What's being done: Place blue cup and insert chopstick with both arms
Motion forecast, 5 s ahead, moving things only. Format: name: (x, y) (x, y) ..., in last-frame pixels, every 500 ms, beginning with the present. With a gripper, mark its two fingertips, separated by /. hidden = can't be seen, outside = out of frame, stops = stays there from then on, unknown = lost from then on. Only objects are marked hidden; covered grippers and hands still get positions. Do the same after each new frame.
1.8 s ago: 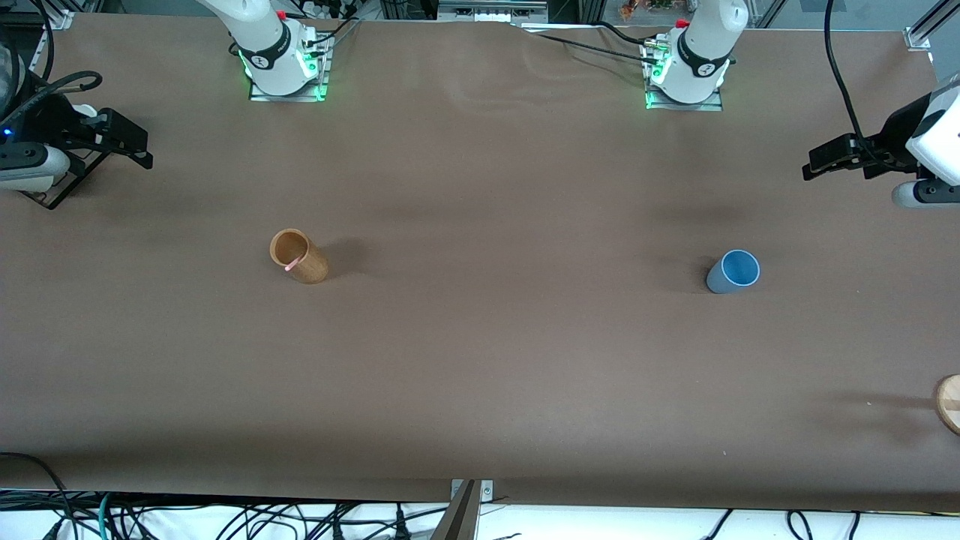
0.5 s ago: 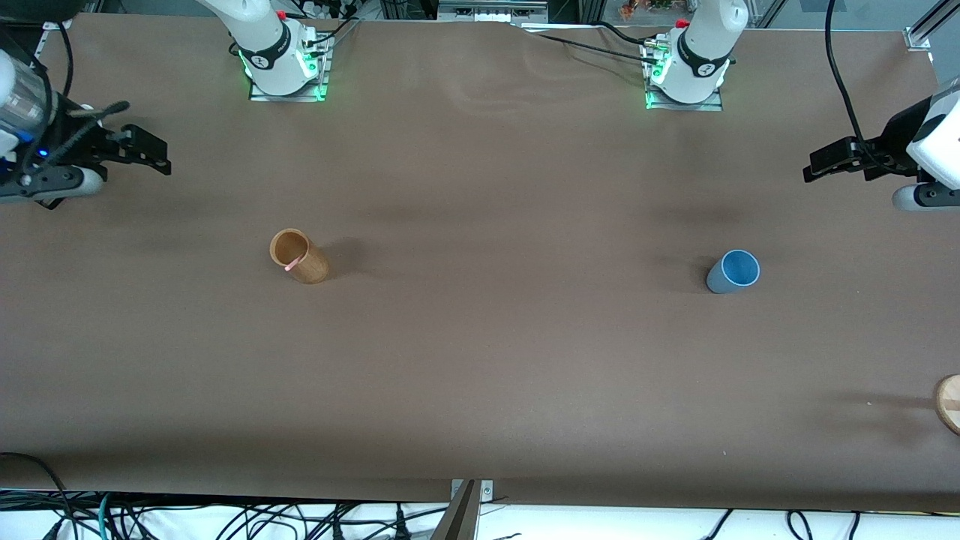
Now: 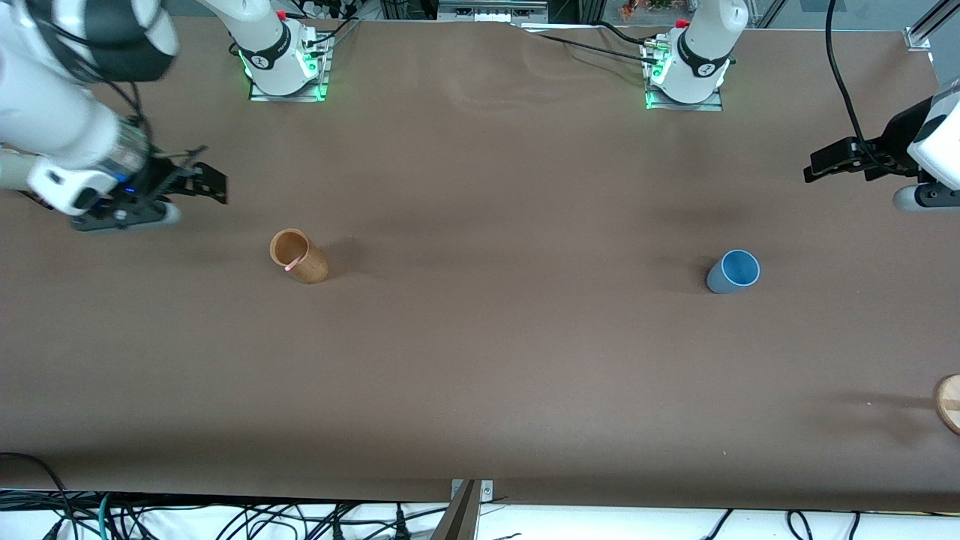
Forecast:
pink chopstick: (297, 264) (297, 264) (297, 264) hidden hidden (295, 260) (257, 222) (234, 204) (230, 202) (232, 202) (236, 197)
robot's left gripper: (807, 176)/(863, 174) (807, 176)/(863, 175) (807, 176)/(863, 175) (806, 178)/(862, 176) (775, 217)/(826, 215) (741, 261)/(789, 260) (711, 268)/(756, 269) (698, 257)/(740, 259) (697, 260)/(734, 262) (703, 264)/(726, 265) (716, 268)/(718, 268)
robot's right gripper: (171, 206)/(223, 200) (238, 235)/(285, 227) (266, 257)/(309, 249) (274, 262)/(307, 255) (289, 265)/(299, 262) (284, 262)/(288, 262) (237, 217)/(242, 216) (228, 209)/(233, 208) (224, 205)/(228, 204) stops

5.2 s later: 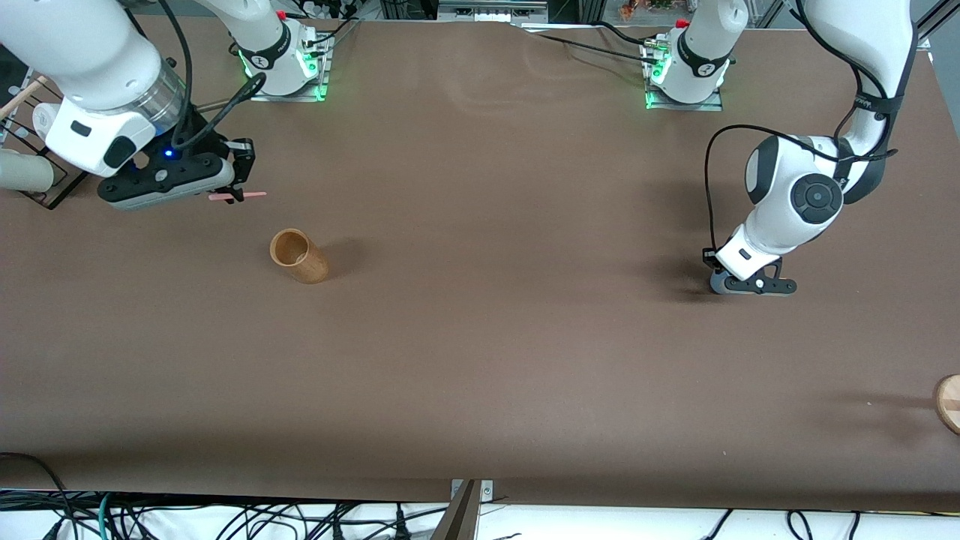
blue cup: (734, 272) (672, 276) (576, 260) (522, 257) stops
pink chopstick: (237, 195) (258, 194) (273, 212) (284, 226) (294, 224) (305, 226) (402, 240) (456, 249) (477, 255) (499, 261) (501, 262)
robot's left gripper: (717, 270)/(720, 270) (655, 272)/(658, 272) (552, 254)/(554, 253) (498, 254)/(500, 254) (493, 257)/(500, 256) (480, 251)/(518, 246) (554, 281)/(604, 274) (697, 303)/(748, 296) (813, 270)/(865, 266) (823, 216)/(877, 213) (799, 185)/(855, 185)
robot's right gripper: (233, 199)/(238, 198) (255, 197)/(260, 195) (267, 215)/(272, 214) (281, 228)/(285, 227) (290, 227)/(295, 226) (300, 229)/(305, 228) (401, 242)/(405, 242) (480, 244)/(484, 245) (493, 245)/(496, 245) (480, 253)/(500, 254) (429, 244)/(480, 250)

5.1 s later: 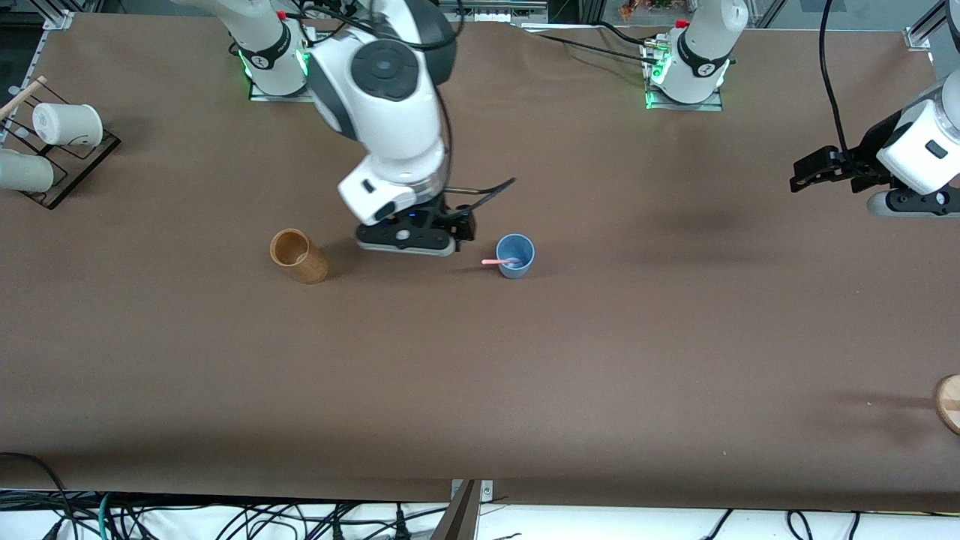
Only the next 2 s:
robot's right gripper: (403, 242)/(455, 248) (222, 215)/(283, 212) (141, 148)/(202, 141) (153, 157)/(214, 149) (150, 157)/(210, 150)

